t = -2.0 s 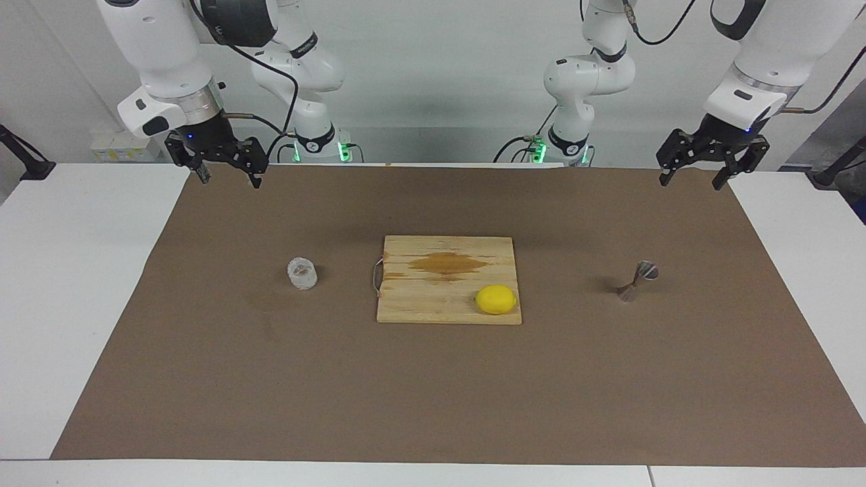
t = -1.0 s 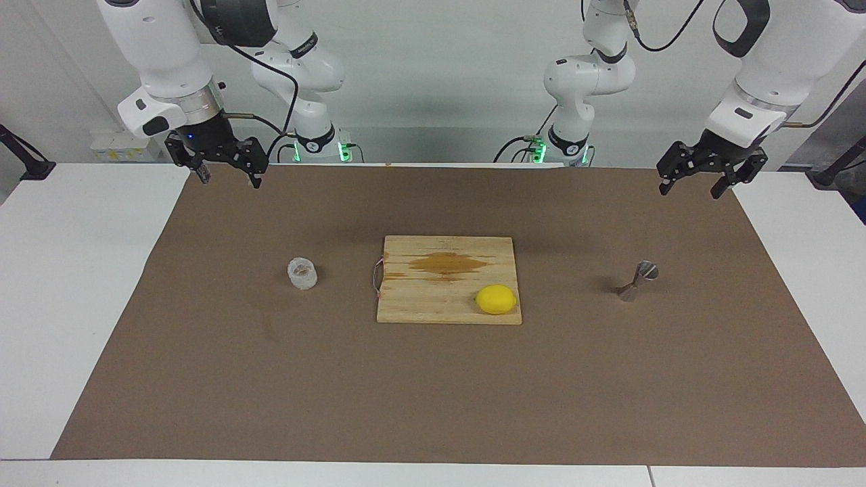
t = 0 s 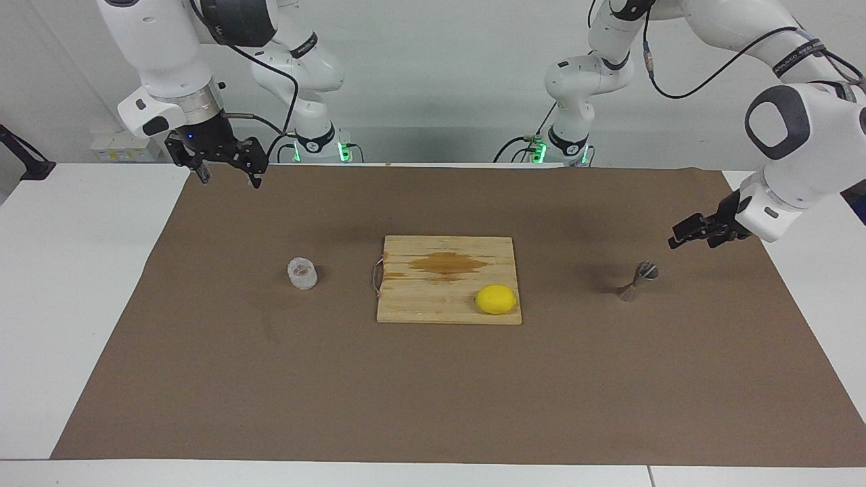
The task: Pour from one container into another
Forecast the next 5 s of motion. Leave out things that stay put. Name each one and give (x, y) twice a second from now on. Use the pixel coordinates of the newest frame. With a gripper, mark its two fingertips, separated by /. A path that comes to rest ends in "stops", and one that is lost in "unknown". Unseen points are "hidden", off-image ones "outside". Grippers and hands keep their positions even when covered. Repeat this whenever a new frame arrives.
robot's left gripper: (674, 244)/(710, 243) (667, 262)/(688, 247) (682, 268)/(681, 242) (677, 286)/(666, 254) (664, 295)/(652, 262) (658, 296)/(646, 262) (653, 293)/(641, 260) stops

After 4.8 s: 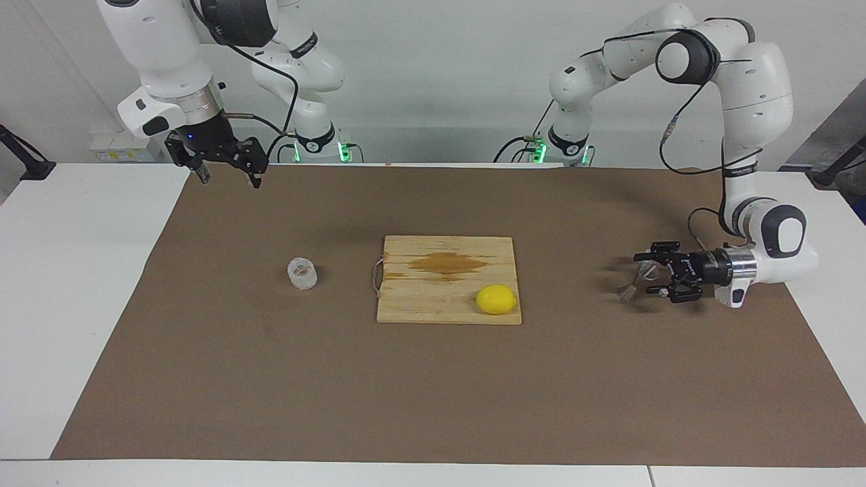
metal jigger: (639, 281) (638, 281) (637, 281) (635, 277) (616, 270) (561, 264) (506, 259) (468, 253) (459, 256) (451, 259) (448, 260)
robot's left gripper: (649, 290)/(637, 260) (643, 286)/(634, 264) (640, 283)/(634, 268) (643, 282)/(636, 266) (624, 271)/(618, 253) (563, 268)/(556, 250) (505, 264)/(498, 246) (466, 257)/(460, 241) (452, 258)/(446, 243) (449, 264)/(443, 250) (445, 264)/(439, 249)

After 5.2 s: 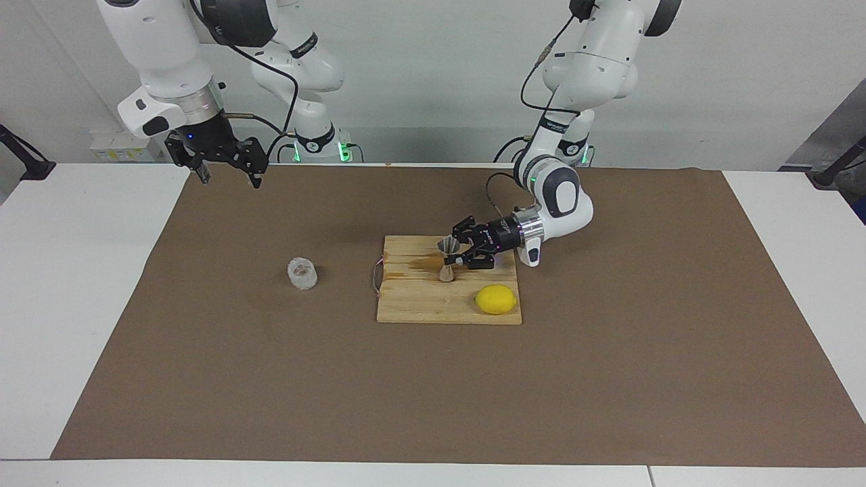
robot's left gripper: (445, 264)/(439, 250) (445, 265)/(438, 248) (453, 271)/(440, 241) (458, 274)/(443, 244) (461, 265)/(452, 235) (475, 260)/(472, 228) (520, 255)/(523, 222) (564, 252)/(571, 220) (597, 259)/(613, 232) (643, 267)/(667, 249) (670, 257)/(712, 255)

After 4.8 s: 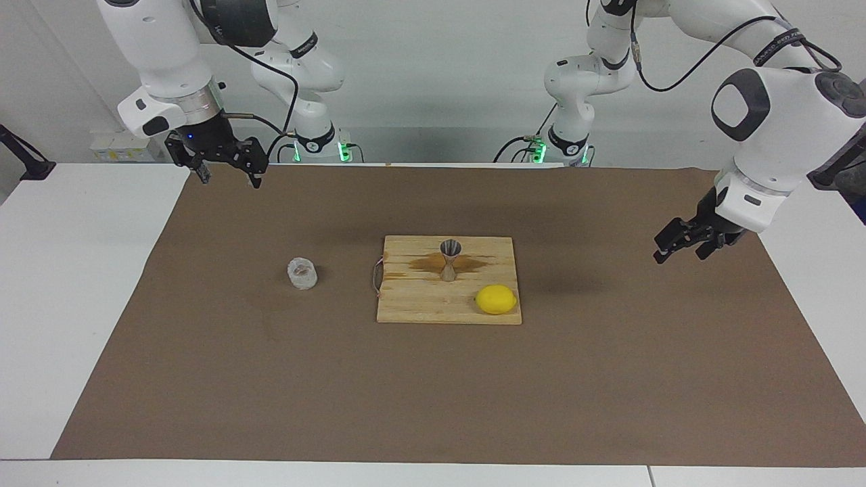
robot's left gripper: (661, 260)/(699, 255) (688, 242)/(734, 240) (677, 212)/(724, 211) (664, 206)/(710, 206) (652, 204)/(699, 205) (658, 204)/(705, 204) (660, 202)/(707, 202) (661, 203)/(709, 203) (680, 201)/(729, 204) stops
robot's right gripper: (209, 180)/(256, 184) (209, 180)/(256, 184) (209, 180)/(256, 184) (209, 180)/(256, 184) (209, 180)/(256, 184) (211, 183)/(260, 182) (225, 219)/(270, 202) (259, 252)/(288, 222) (273, 277)/(287, 244) (285, 281)/(296, 249) (295, 287)/(303, 256)

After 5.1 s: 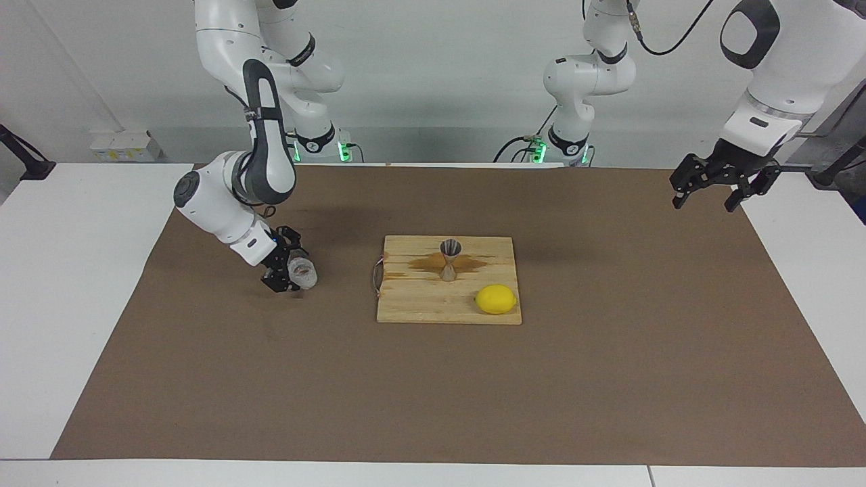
small clear glass: (302, 273) (302, 273) (304, 272) (316, 270) (346, 267) (386, 260) (415, 251) (425, 247) (433, 242) stops
robot's left gripper: (680, 205)/(729, 207) (679, 204)/(727, 206) (684, 203)/(732, 205) (683, 204)/(731, 206) (679, 200)/(727, 202) (678, 197)/(727, 199) (679, 195)/(727, 197) (678, 195)/(726, 197) (668, 197)/(716, 200) (657, 197)/(705, 200) (651, 196)/(699, 200)
robot's right gripper: (297, 288)/(305, 258) (302, 291)/(310, 261) (305, 290)/(311, 265) (312, 288)/(317, 270) (345, 285)/(350, 266) (384, 279)/(390, 260) (411, 270)/(417, 252) (419, 266)/(423, 249) stops

